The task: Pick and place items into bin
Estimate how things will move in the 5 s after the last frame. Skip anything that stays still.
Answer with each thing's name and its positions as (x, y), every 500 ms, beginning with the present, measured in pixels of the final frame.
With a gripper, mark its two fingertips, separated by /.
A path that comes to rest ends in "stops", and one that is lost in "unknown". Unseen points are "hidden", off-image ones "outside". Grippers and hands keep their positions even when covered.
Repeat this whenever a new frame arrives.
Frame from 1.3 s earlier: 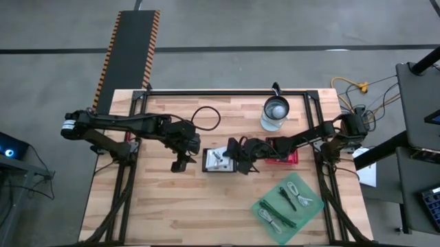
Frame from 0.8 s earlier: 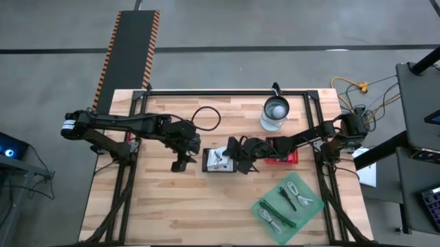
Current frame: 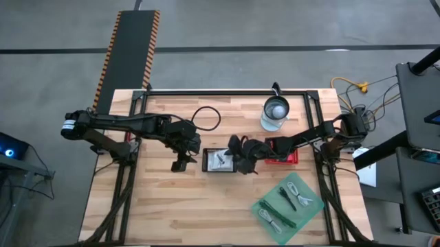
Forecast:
robot's left gripper: (198, 154)/(196, 161) (198, 154)/(196, 161) (197, 154)/(195, 161) (203, 155)/(200, 162) (206, 154)/(204, 161) (189, 147)/(189, 148) (179, 148)/(179, 148) stops
robot's right gripper: (227, 158)/(224, 154) (230, 160)/(227, 154) (231, 159)/(227, 151) (234, 161)/(232, 154) (237, 154)/(237, 148) (238, 155)/(238, 149) (239, 154)/(239, 150) (262, 147)/(262, 146) (275, 149)/(275, 149) (277, 146)/(277, 146) (279, 146)/(279, 146)

